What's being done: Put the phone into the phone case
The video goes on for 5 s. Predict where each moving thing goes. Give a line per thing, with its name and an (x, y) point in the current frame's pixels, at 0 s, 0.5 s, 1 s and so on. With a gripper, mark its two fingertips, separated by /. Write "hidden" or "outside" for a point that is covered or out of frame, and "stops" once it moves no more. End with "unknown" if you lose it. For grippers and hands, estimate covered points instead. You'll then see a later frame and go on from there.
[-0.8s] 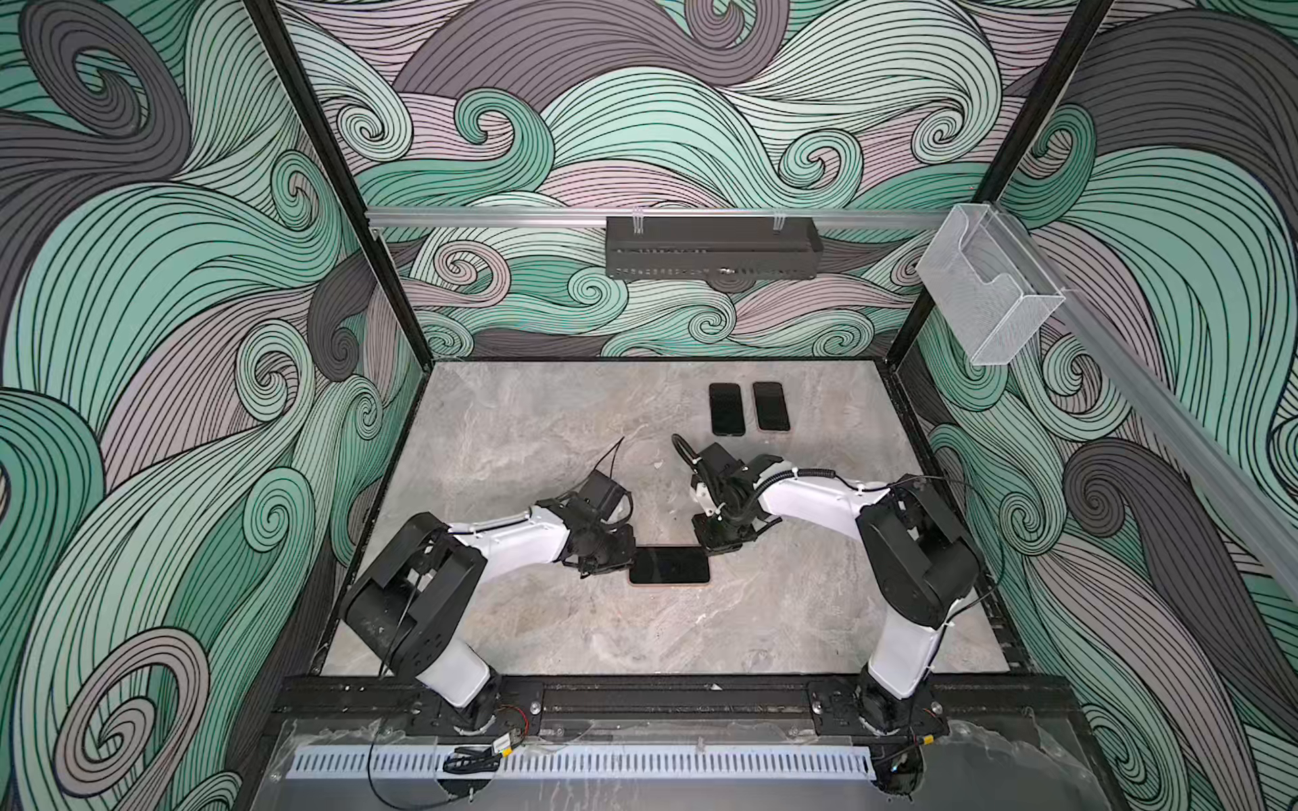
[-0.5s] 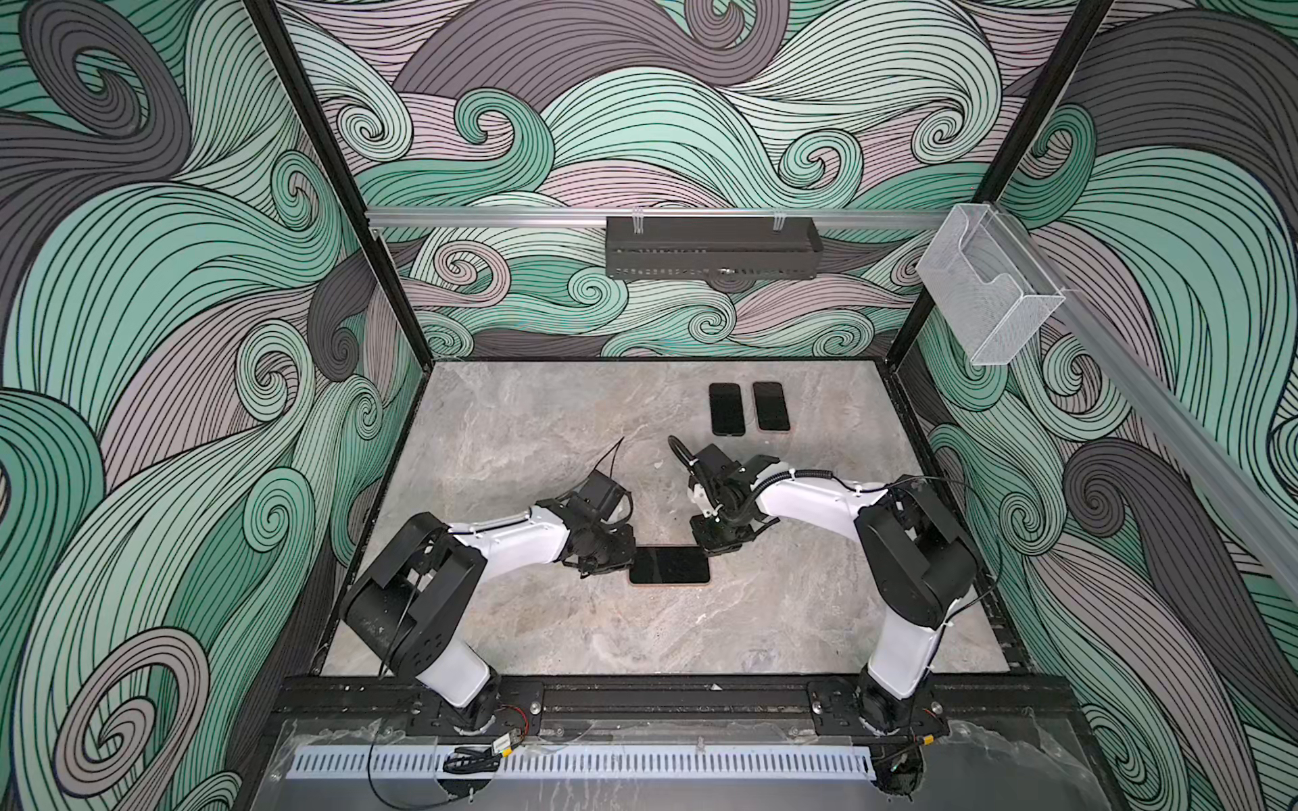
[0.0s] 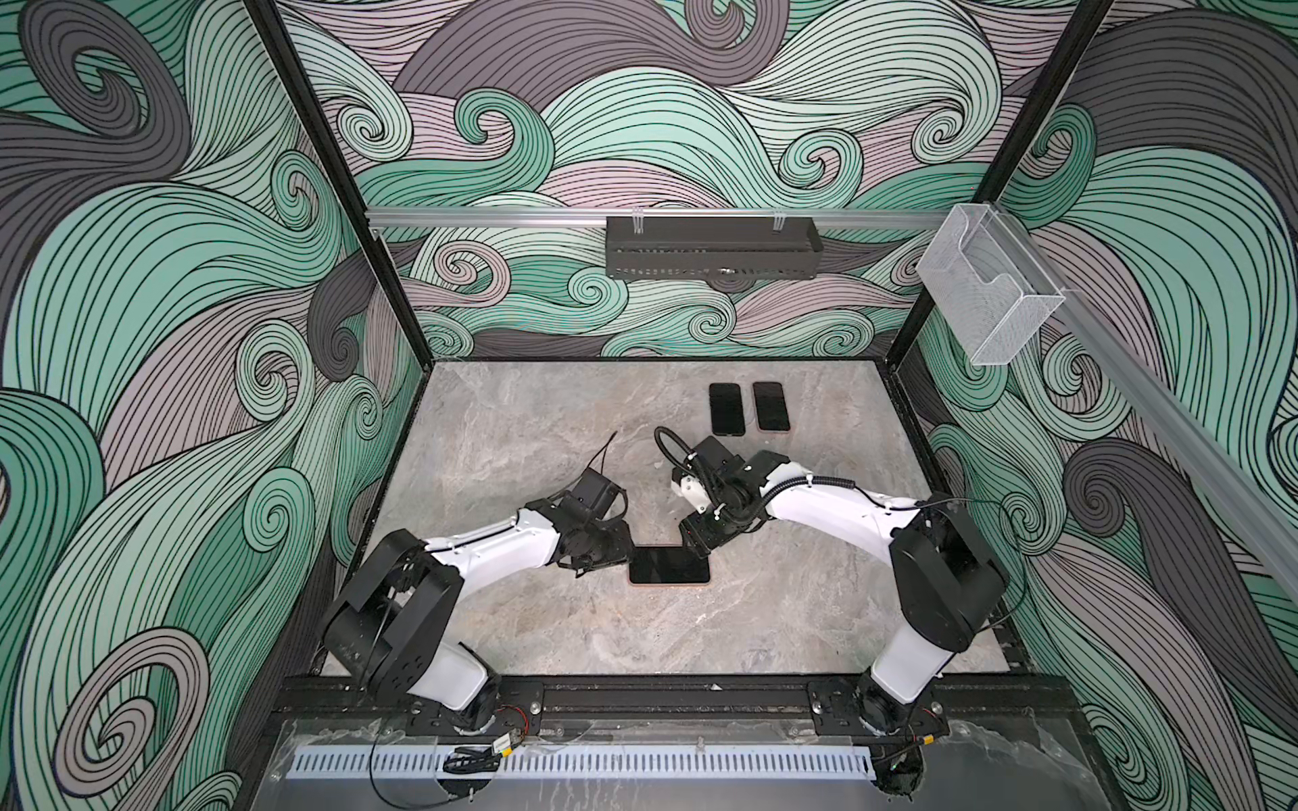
black phone in pink case: (669, 564) (669, 564) (669, 564) (669, 564) (669, 565) (669, 567) (690, 540) (735, 479) (781, 429) (806, 414) (807, 411)
robot's left gripper: (612, 558)/(635, 552) (548, 562)/(590, 545) (525, 574)/(571, 553) (523, 575)/(570, 556) (518, 576)/(565, 555) (516, 575)/(564, 555) (516, 574)/(564, 553) (519, 573)/(567, 554) (521, 561)/(570, 545) stops
robot's right gripper: (687, 550)/(712, 534) (670, 557)/(691, 521) (676, 577)/(688, 536) (672, 589)/(682, 547) (673, 590)/(682, 547) (671, 587)/(684, 552) (680, 560)/(706, 539) (717, 486)/(750, 477) (771, 433)/(805, 432) (795, 414)/(828, 416) (796, 404)/(827, 405)

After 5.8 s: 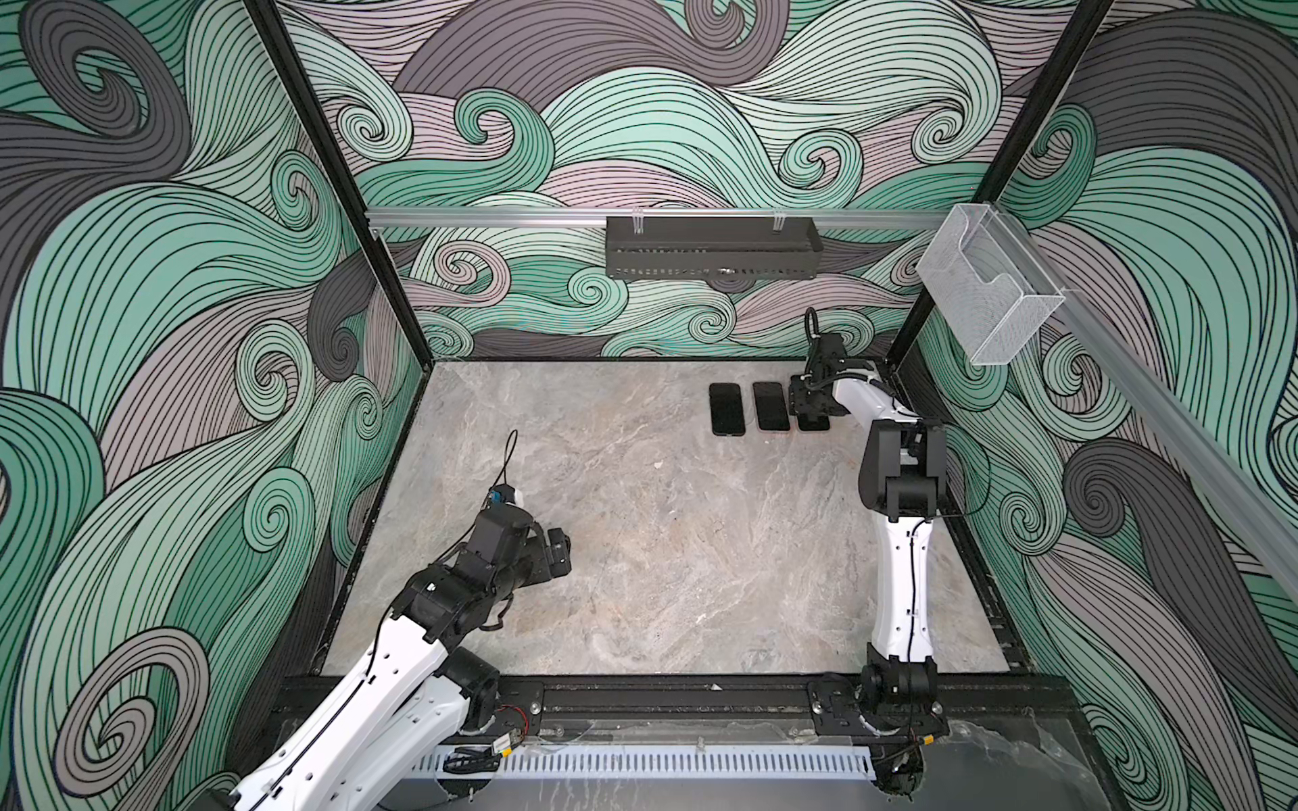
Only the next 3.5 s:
robot's left gripper: (517, 554)/(567, 541) (515, 555)/(566, 542) (513, 556)/(564, 543) (513, 555)/(564, 543) (495, 534)/(549, 522) (460, 505)/(513, 492) (457, 487)/(507, 477) (465, 475)/(512, 466)
robot's right gripper: (798, 407)/(828, 407) (800, 410)/(831, 410) (798, 411)/(833, 411) (796, 410)/(839, 411) (811, 391)/(859, 394) (810, 451)/(858, 453) (808, 469)/(855, 472) (804, 472)/(851, 474)

